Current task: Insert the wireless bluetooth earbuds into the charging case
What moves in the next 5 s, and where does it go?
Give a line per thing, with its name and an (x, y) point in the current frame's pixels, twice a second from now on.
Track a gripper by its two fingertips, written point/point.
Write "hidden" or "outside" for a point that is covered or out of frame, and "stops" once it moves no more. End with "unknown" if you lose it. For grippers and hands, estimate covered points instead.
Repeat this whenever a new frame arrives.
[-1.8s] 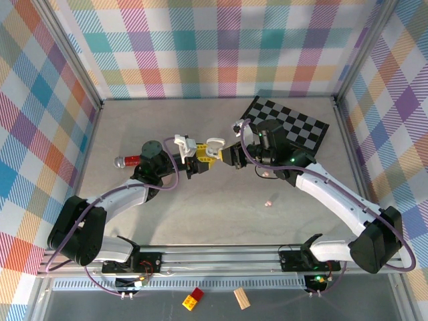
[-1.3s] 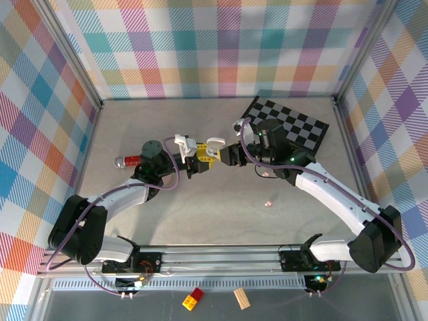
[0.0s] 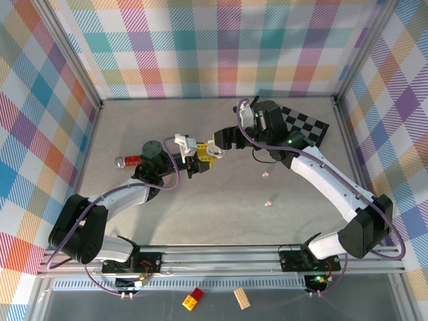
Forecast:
white charging case: (215, 149) (214, 143) (214, 138) (213, 138) (214, 140) (233, 153) (239, 157) stops
robot's left gripper: (214, 151)/(216, 158) (212, 144)/(215, 151) (213, 139)/(216, 145) (213, 139)/(216, 146) (212, 137)/(218, 151) (212, 147)/(221, 168) (209, 154)/(220, 174) (185, 150)/(204, 162) (159, 169)/(181, 175) (161, 181)/(173, 184) (166, 176)/(174, 179)
robot's right gripper: (214, 137)/(228, 133) (224, 138)/(237, 138) (217, 138)/(224, 143) (215, 136)/(217, 140) (216, 137)/(217, 139) (238, 151)/(240, 153) (239, 156)/(242, 159) (241, 151)/(253, 158) (242, 139)/(257, 144) (243, 145)/(257, 149) (242, 145)/(256, 150)

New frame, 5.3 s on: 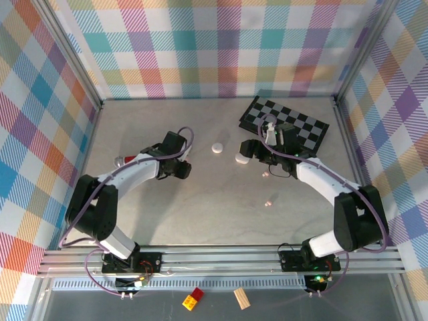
pink charging case: hidden (205, 162) (211, 163) (215, 163) (218, 152) (226, 141) (229, 136) stops
robot's left gripper: (178, 168)/(186, 171) (202, 163)/(208, 169) (210, 165)/(215, 172) (210, 165)/(215, 172) (209, 158)/(217, 169) (209, 139)/(225, 156) (215, 136)/(227, 154) (223, 131)/(231, 146) (228, 132)/(234, 144) stops
robot's right gripper: (240, 149)/(253, 153) (230, 156)/(240, 161) (217, 158)/(225, 163) (216, 161)/(219, 164) (219, 156)/(222, 157) (233, 140)/(233, 142) (235, 137)/(234, 139) stops

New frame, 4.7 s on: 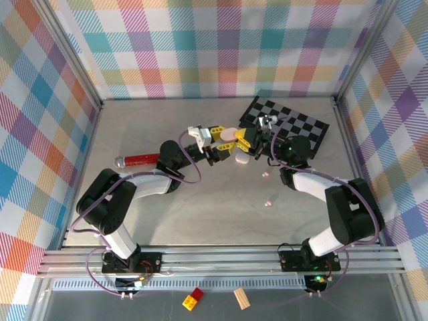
pink charging case: (229, 134) (229, 134) (229, 134) (231, 138) (232, 142) (233, 146) (233, 149) (232, 150) (231, 151) (229, 150) (227, 147)
robot's left gripper: (230, 132)/(235, 143) (230, 132)/(235, 143) (230, 133)/(235, 143) (230, 133)/(235, 143) (232, 137)/(235, 145) (235, 147)/(236, 155) (236, 151)/(236, 158) (234, 151)/(234, 159) (234, 153)/(234, 160) (230, 152)/(231, 159) (228, 151)/(229, 158)
robot's right gripper: (236, 134)/(234, 137) (236, 134)/(234, 137) (236, 134)/(235, 137) (236, 134)/(234, 137) (236, 135)/(234, 144) (227, 154)/(239, 142) (229, 160)/(244, 142) (234, 155)/(251, 138) (235, 148)/(252, 132) (241, 145)/(259, 130) (271, 156)/(288, 164)

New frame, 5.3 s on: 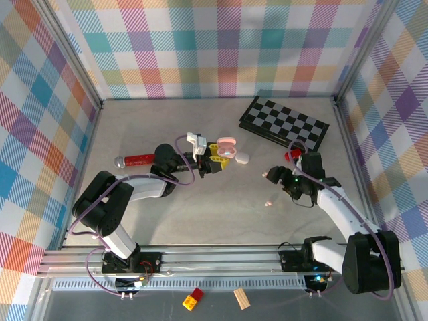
pink charging case: (227, 148) (227, 148) (227, 148) (223, 145) (212, 140) (200, 136) (200, 136) (200, 136) (203, 138) (208, 141) (213, 144)
pink earbud: (268, 203) (268, 203) (268, 201) (267, 200) (267, 201) (267, 201) hidden hidden hidden hidden (251, 173)
robot's left gripper: (228, 151)/(229, 158) (228, 151)/(229, 158) (228, 151)/(229, 158) (224, 149)/(226, 156) (203, 140)/(206, 146) (201, 140)/(204, 146) (201, 140)/(204, 146) (201, 140)/(204, 146) (201, 140)/(204, 146) (206, 143)/(209, 149) (213, 147)/(215, 154)
robot's right gripper: (268, 177)/(281, 187) (258, 197)/(270, 208) (258, 190)/(270, 200) (257, 183)/(270, 189) (258, 198)/(272, 196) (262, 198)/(269, 196) (265, 200)/(270, 198) (266, 200)/(269, 198) (264, 192)/(267, 192) (259, 180)/(261, 181) (253, 171)/(254, 173)

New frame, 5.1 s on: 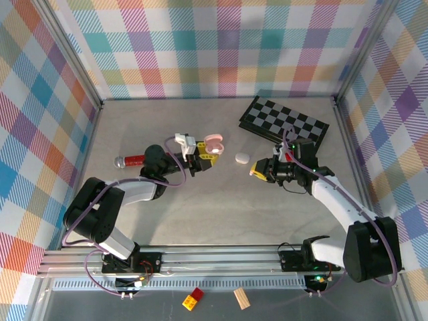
pink charging case: (214, 144) (223, 146) (230, 149) (232, 150) (233, 149) (233, 150) (231, 145) (227, 145) (226, 145) (225, 146) (217, 143)
pink earbud: (251, 173) (247, 160) (231, 150) (229, 152) (228, 152) (229, 153) (228, 149) (224, 149) (222, 149) (222, 150) (214, 148)
robot's left gripper: (216, 149)/(218, 155) (224, 150)/(227, 157) (231, 152)/(234, 160) (234, 153)/(236, 161) (234, 152)/(237, 159) (234, 153)/(237, 161) (231, 147)/(234, 155) (226, 147)/(229, 154) (225, 147)/(228, 154) stops
robot's right gripper: (252, 169)/(253, 171) (248, 157)/(249, 159) (234, 146)/(235, 147) (231, 150)/(233, 151) (231, 151)/(232, 152) (229, 151)/(234, 153) (244, 151)/(250, 153) (261, 163)/(269, 168) (261, 171)/(269, 177) (261, 167)/(268, 173) (261, 162)/(268, 167)

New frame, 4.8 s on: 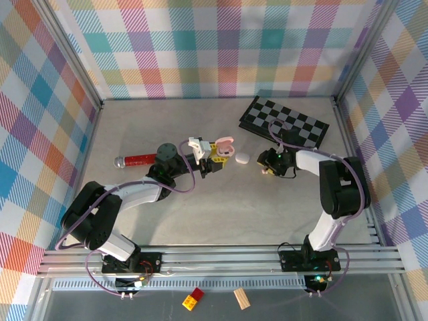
pink charging case: (225, 147) (206, 137) (193, 134) (193, 135) (194, 136) (200, 139) (211, 144) (215, 149) (219, 153) stops
pink earbud: (221, 151) (203, 142) (191, 140) (191, 140) (192, 141) (198, 144) (208, 149) (212, 153) (216, 158) stops
pink earbud: (265, 171) (265, 171) hidden hidden hidden hidden hidden hidden (224, 156) stops
robot's left gripper: (224, 149)/(227, 156) (207, 141)/(211, 148) (194, 138)/(198, 144) (194, 138)/(198, 144) (194, 139)/(198, 145) (200, 145)/(204, 151) (210, 148)/(213, 155) (219, 156)/(221, 164) stops
robot's right gripper: (259, 162)/(267, 168) (263, 162)/(273, 165) (259, 172)/(267, 170) (261, 172)/(267, 169) (263, 172)/(266, 170) (258, 163)/(261, 162) (237, 154)/(240, 153) (225, 153)/(227, 152) stops

